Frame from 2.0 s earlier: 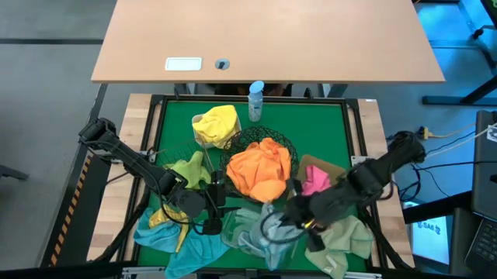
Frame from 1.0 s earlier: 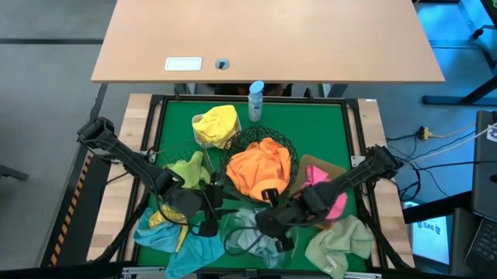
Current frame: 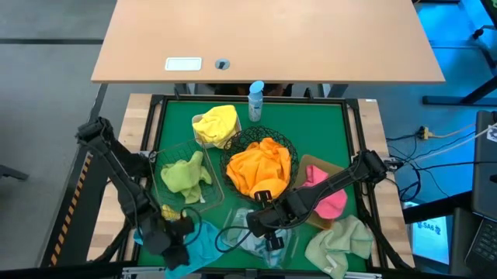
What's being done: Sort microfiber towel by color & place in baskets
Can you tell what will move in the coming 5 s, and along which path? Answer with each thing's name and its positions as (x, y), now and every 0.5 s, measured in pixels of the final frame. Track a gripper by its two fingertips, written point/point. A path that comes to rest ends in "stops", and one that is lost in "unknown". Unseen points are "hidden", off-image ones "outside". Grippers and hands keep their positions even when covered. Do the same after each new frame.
turquoise towel: (157, 232) (157, 232) (157, 232) (157, 232) (159, 237) (169, 247) (199, 251) (240, 238) (260, 231) (254, 232) (251, 230)
robot's left gripper: (186, 258)/(188, 265) (158, 252)/(162, 259) (157, 233)/(162, 239) (160, 231)/(164, 238) (162, 237)/(162, 238) (161, 252)/(161, 252) (187, 250)/(187, 250) (236, 234)/(236, 234) (258, 242)/(258, 242) (246, 228)/(246, 228) (245, 227)/(245, 231)
robot's right gripper: (258, 224)/(258, 223) (259, 227)/(258, 219) (262, 233)/(260, 223) (263, 238)/(259, 227) (288, 235)/(282, 224) (295, 226)/(290, 215) (301, 221)/(297, 209) (315, 221)/(312, 209) (324, 234)/(322, 222) (326, 245)/(325, 233) (327, 253)/(327, 242)

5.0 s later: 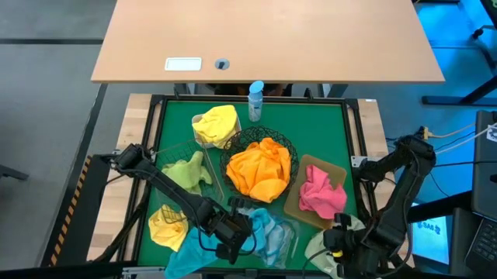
pale green towel: (339, 245) (337, 247) (334, 250) (325, 254) (316, 258) (307, 261) (297, 258) (286, 256) (281, 252) (278, 247) (277, 245)
robot's left gripper: (245, 227)/(245, 231) (246, 223)/(244, 235) (246, 224)/(244, 235) (244, 228)/(242, 239) (245, 230)/(243, 241) (254, 236)/(251, 247) (269, 239)/(267, 251) (279, 235)/(276, 248) (279, 235)/(276, 248) (281, 231)/(279, 244) (281, 235)/(280, 238)
robot's right gripper: (327, 253)/(327, 242) (332, 246)/(333, 236) (331, 246)/(332, 237) (332, 244)/(332, 243) (325, 254)/(325, 254) (308, 255)/(308, 255) (291, 249)/(291, 249) (283, 236)/(283, 236) (287, 232)/(287, 232) (276, 235)/(276, 235) (275, 240)/(275, 239)

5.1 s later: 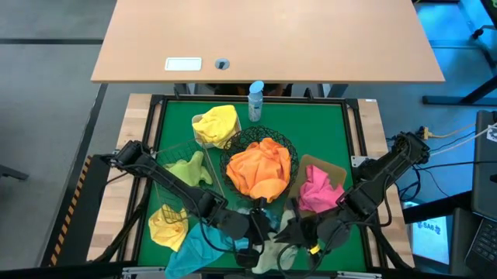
pale green towel: (276, 245) (266, 225) (228, 187) (189, 174) (182, 182) (186, 182) (190, 184) stops
robot's left gripper: (281, 236)/(280, 237) (270, 221)/(270, 222) (226, 168)/(226, 169) (179, 161)/(180, 162) (185, 172)/(185, 173) (194, 184)/(194, 184) (191, 185)/(195, 191) (189, 197)/(192, 205) (169, 219)/(173, 227) (158, 232)/(162, 241) (165, 239)/(169, 249)
robot's right gripper: (276, 243)/(276, 241) (293, 238)/(288, 225) (314, 218)/(309, 205) (316, 212)/(311, 199) stops

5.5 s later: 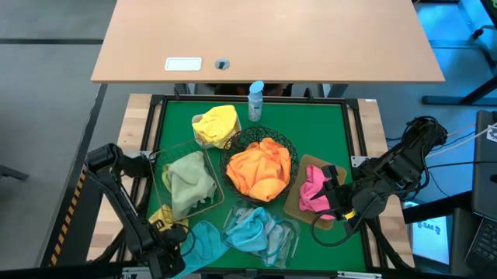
yellow towel: (169, 227) (168, 226) (168, 224) (168, 225) (175, 226) (192, 196) (205, 137) (208, 119) (210, 122) (213, 125) (215, 127)
robot's left gripper: (171, 245)/(175, 254) (174, 239)/(178, 246) (176, 243)/(176, 243) (173, 243)/(173, 243) (169, 239)/(169, 239) (184, 192)/(184, 192) (193, 119)/(193, 119) (207, 91)/(207, 91) (222, 92)/(222, 92) (223, 111)/(223, 111) (221, 126)/(221, 127)
robot's right gripper: (315, 212)/(311, 200) (316, 211)/(312, 199) (318, 209)/(314, 197) (329, 184)/(326, 171) (330, 171)/(329, 160) (329, 164)/(328, 154) (324, 167)/(323, 157) (320, 172)/(319, 162) (320, 172)/(318, 163) (314, 177)/(313, 169) (314, 177)/(313, 169)

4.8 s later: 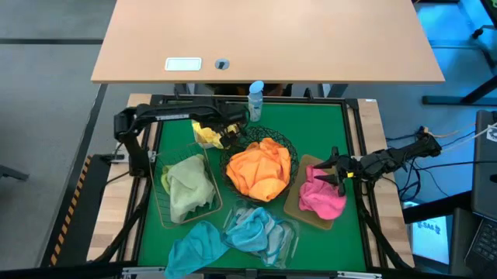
robot's left gripper: (220, 122)/(221, 122) (221, 129)/(221, 129) (222, 133)/(222, 133) (222, 134)/(223, 134) (221, 129)/(224, 134) (221, 125)/(225, 131) (234, 107)/(238, 112) (215, 125)/(218, 130) (221, 118)/(225, 123) (225, 112)/(228, 119) (232, 142)/(234, 149)

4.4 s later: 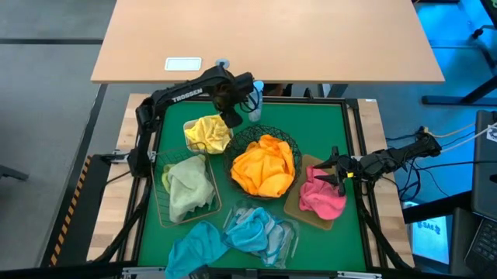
turquoise towel: (196, 250) (196, 250) (196, 250) (196, 250) (196, 250) (196, 250) (196, 250) (196, 250) (196, 250) (203, 250) (217, 251)
robot's left gripper: (224, 111)/(227, 117) (232, 134)/(235, 141) (226, 175)/(229, 183) (207, 218)/(210, 227) (201, 252)/(204, 262) (204, 253)/(208, 261) (203, 256)/(211, 259) (202, 255)/(209, 258) (205, 256)/(206, 256) (210, 260)/(210, 260) (218, 254)/(218, 254)
robot's right gripper: (314, 177)/(313, 169) (313, 170)/(314, 161) (313, 173)/(312, 163) (310, 166)/(310, 156) stops

